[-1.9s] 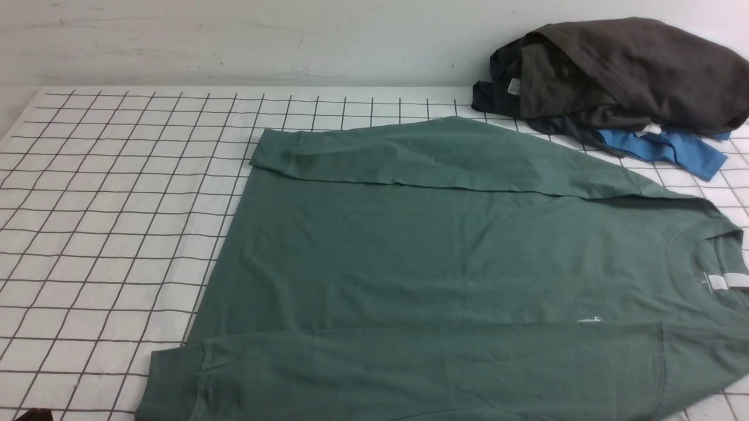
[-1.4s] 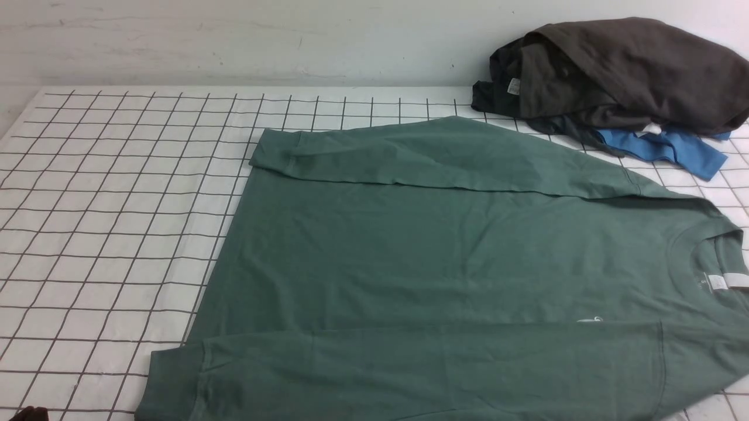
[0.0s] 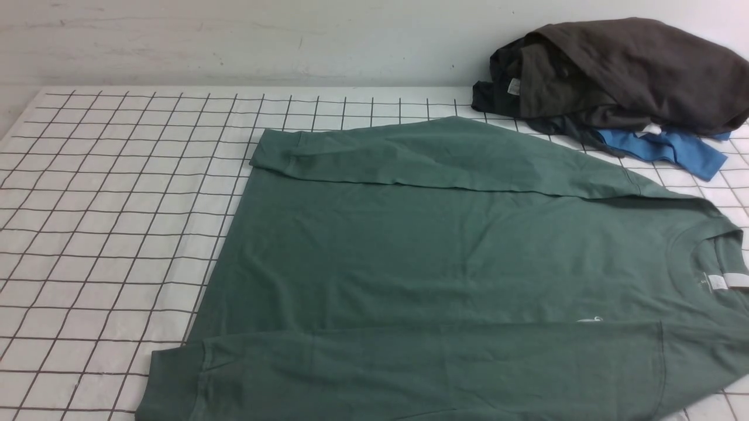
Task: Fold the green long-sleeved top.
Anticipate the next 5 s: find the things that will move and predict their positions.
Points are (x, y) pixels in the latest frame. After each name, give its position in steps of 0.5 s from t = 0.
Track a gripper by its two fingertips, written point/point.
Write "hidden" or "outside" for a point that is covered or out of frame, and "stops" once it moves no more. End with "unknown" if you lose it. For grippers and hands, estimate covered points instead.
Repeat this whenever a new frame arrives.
robot's left gripper: outside (117, 334)/(134, 335) (152, 351)/(192, 352) (180, 337)/(183, 337) (192, 193)/(195, 194) (241, 162)/(262, 164) (260, 153)/(279, 154) (255, 127)/(257, 127) (214, 239)/(217, 239) (215, 261)/(246, 270) outside
robot's right gripper: outside (735, 354)/(736, 354) (670, 322)/(671, 321) (667, 311)/(668, 311) (667, 308)/(668, 308) (667, 308)/(668, 307) (668, 305)/(668, 305) (668, 305)/(668, 305) (665, 314)/(666, 314) (659, 302)/(659, 302) (635, 314)/(635, 313)

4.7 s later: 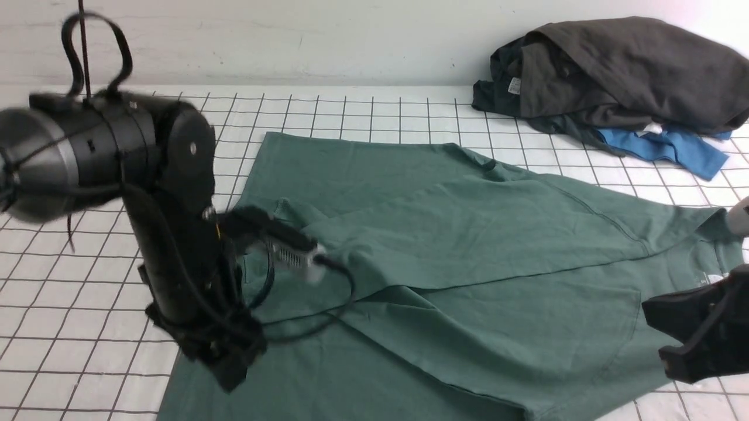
green long-sleeved top: (451, 288) (451, 287) (452, 286) (457, 280) (459, 278) (454, 236) (451, 201) stops
robot's left gripper: (207, 346)/(238, 368) outside (187, 390)/(187, 391) (190, 362)/(190, 363) (190, 363)/(191, 364) (195, 243)/(196, 243) (253, 89)/(261, 92) (253, 106)/(281, 115) (261, 132)/(284, 140) (244, 158)/(268, 165) (262, 228)/(283, 234)
robot's right gripper: (653, 310)/(653, 310) (631, 313)/(631, 313) (625, 316)/(625, 316) (665, 379)/(665, 351) (678, 381)/(671, 346) (659, 262)/(659, 261) (615, 183)/(620, 180) (534, 158)/(541, 153) (513, 149)/(514, 149) (539, 129)/(543, 126) (631, 211)/(631, 211)

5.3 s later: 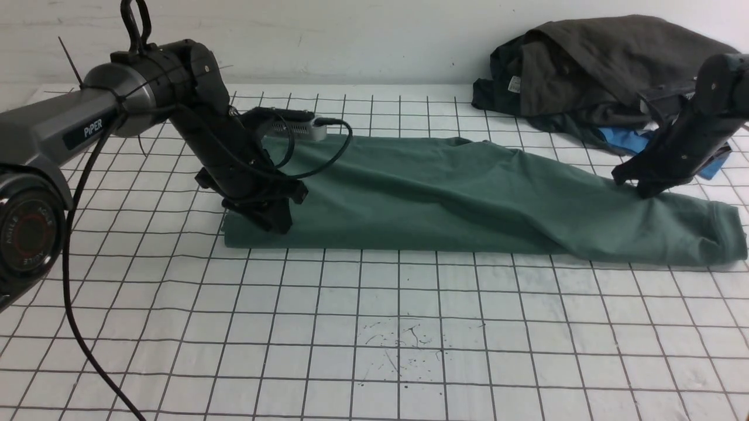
green long-sleeved top: (456, 201) (448, 203) (448, 203) (448, 203) (482, 207) (500, 208) (457, 202) (431, 209) stops
robot's left gripper: (279, 225)/(292, 228) (267, 235)/(269, 236) (213, 123)/(213, 123) (172, 228)/(172, 228) (130, 277)/(130, 277) (133, 321)/(134, 321) (155, 305)/(155, 305) (156, 304)/(156, 304) (160, 307)/(160, 307) (114, 248)/(114, 248) (53, 288)/(53, 288)
robot's right gripper: (641, 192)/(641, 192) (641, 193)/(641, 193) (701, 148)/(708, 147) (705, 247)/outside (705, 246)/(711, 247) outside (398, 128)/(401, 127) (301, 126)/(327, 121) (324, 228)/(325, 228) (352, 73)/(352, 73) (555, 157)/(555, 157)

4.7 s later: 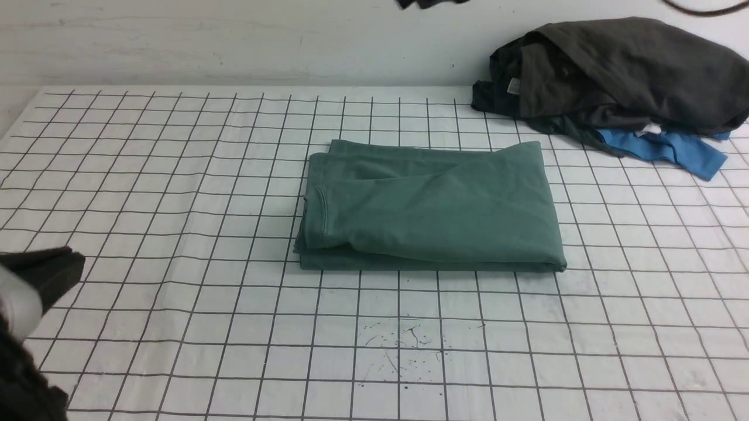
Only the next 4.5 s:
robot's left gripper: (79, 263)/(79, 263) (32, 282)/(32, 282) (32, 282)/(32, 282) (32, 282)/(32, 282) (32, 282)/(32, 282) (32, 283)/(32, 283) (33, 298)/(33, 298) (28, 382)/(28, 382) (28, 420)/(28, 420) (28, 420)/(28, 420)
robot's right gripper: outside (589, 311)/(590, 311) (650, 371)/(650, 371) (701, 376)/(701, 376) outside outside stops

